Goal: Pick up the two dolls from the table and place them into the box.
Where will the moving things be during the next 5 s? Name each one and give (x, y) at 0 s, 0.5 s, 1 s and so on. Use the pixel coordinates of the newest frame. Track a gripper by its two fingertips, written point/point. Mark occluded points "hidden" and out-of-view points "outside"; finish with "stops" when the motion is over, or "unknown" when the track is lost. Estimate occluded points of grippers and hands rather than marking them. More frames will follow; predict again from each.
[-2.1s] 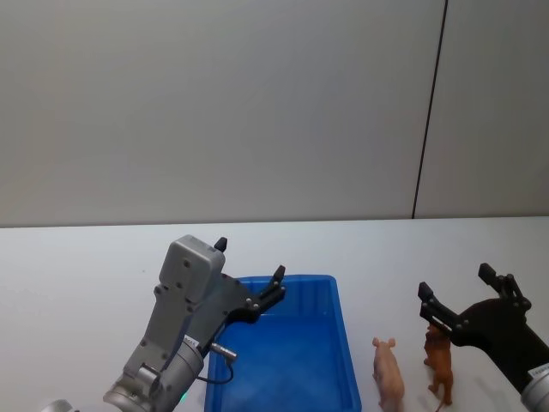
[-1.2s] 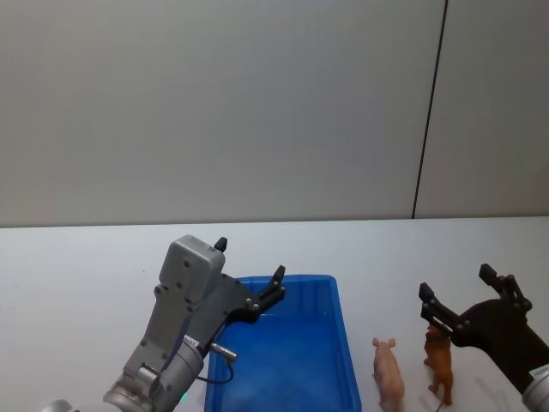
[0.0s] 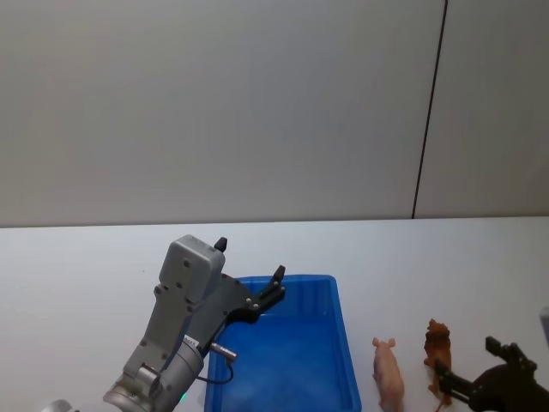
brown toy lion: (439, 360) (439, 360) (439, 357) (434, 338) (410, 299) (353, 276) (259, 356) stops
right gripper: (438, 362)/(490, 340) (425, 375)/(471, 359) (426, 376)/(456, 367) (431, 359)/(452, 355) (409, 323)/(429, 317) (354, 303)/(376, 296) (303, 318)/(330, 297) (313, 327)/(357, 299) (357, 350)/(403, 324) (375, 375)/(423, 350) (371, 383)/(416, 362)

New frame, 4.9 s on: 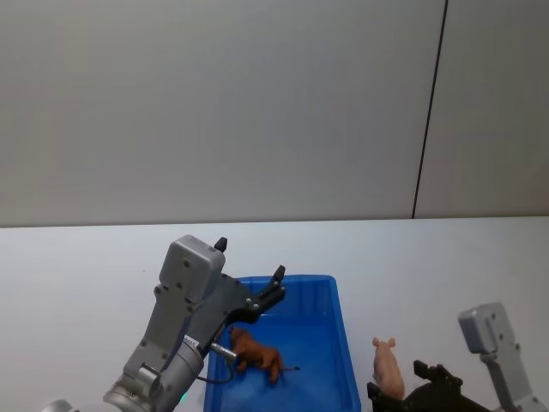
pink toy pig: (389, 377) (385, 354) (382, 332) (364, 321) (290, 357) (261, 387) (262, 397) stops
left gripper: (224, 239)/(282, 267) (224, 239)/(282, 267) (224, 239)/(282, 267) (224, 239)/(282, 267) (224, 239)/(282, 267) (224, 239)/(282, 267) (223, 239)/(282, 267) (213, 248)/(272, 276) (172, 286)/(234, 310) (125, 339)/(189, 359) (104, 376)/(168, 395)
right gripper: (371, 386)/(417, 365) (370, 368)/(411, 352) (370, 349)/(405, 340) (361, 332)/(392, 325) (319, 322)/(352, 303) (307, 321)/(347, 292) (336, 325)/(380, 293) (360, 327)/(405, 296) (368, 329)/(412, 297) stops

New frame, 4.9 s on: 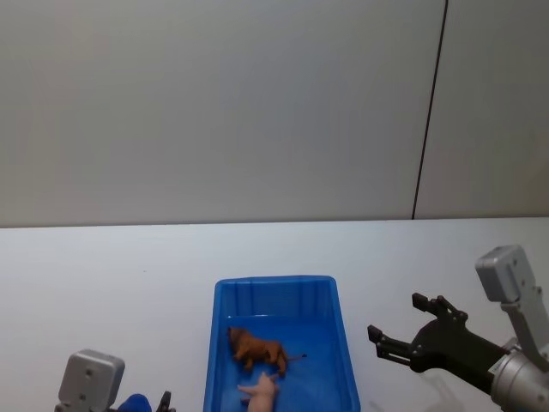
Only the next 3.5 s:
small blue toy: (134, 408) (134, 408) (134, 408) (140, 401) (162, 357) (205, 340) (248, 362) (245, 373)
left gripper: (104, 375)/(168, 393) (104, 382)/(167, 402) (112, 385)/(166, 405) (130, 389)/(162, 399) (153, 341)/(184, 351) (193, 296)/(231, 310) (250, 263)/(300, 288) (275, 247)/(329, 282)

